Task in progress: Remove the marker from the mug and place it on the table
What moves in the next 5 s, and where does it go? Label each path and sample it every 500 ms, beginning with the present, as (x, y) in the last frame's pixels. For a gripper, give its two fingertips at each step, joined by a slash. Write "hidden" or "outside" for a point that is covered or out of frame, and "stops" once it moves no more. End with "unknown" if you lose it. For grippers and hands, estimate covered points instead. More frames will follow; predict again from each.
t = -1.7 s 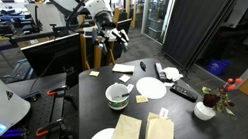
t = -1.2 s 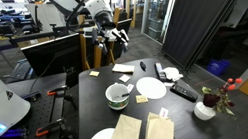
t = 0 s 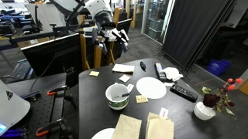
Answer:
gripper: (107, 53)/(126, 52) (108, 54)/(126, 52) (113, 60)/(129, 56) (112, 74)/(126, 67) (108, 82)/(121, 74) (109, 87)/(119, 77) (112, 91)/(119, 81) (115, 95)/(119, 88) (118, 97)/(121, 91) (121, 99)/(122, 95) (122, 97)/(123, 95)

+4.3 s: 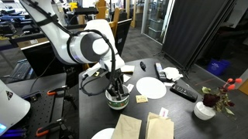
grey marker with black cap: (122, 96) (122, 94) (123, 90) (123, 74) (118, 62) (111, 58) (108, 61) (105, 63) (102, 65) (100, 66) (100, 69)
gripper: (119, 99)/(122, 93) (122, 98)/(123, 96) (124, 92)/(125, 90) (124, 75)/(125, 73) (120, 60)/(121, 58) (113, 54)/(113, 53) (110, 57)/(110, 56) (109, 60)/(109, 59) (106, 62)/(105, 61) (103, 64)/(102, 63) (103, 67)/(102, 67)

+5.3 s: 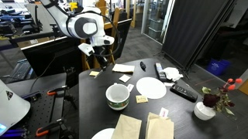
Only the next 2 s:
grey marker with black cap: (102, 72) (103, 75) (104, 77) stops
gripper: (105, 70)/(104, 69) (106, 74)/(105, 73) (109, 74)/(105, 71) (111, 63)/(105, 59) (108, 50)/(102, 48)

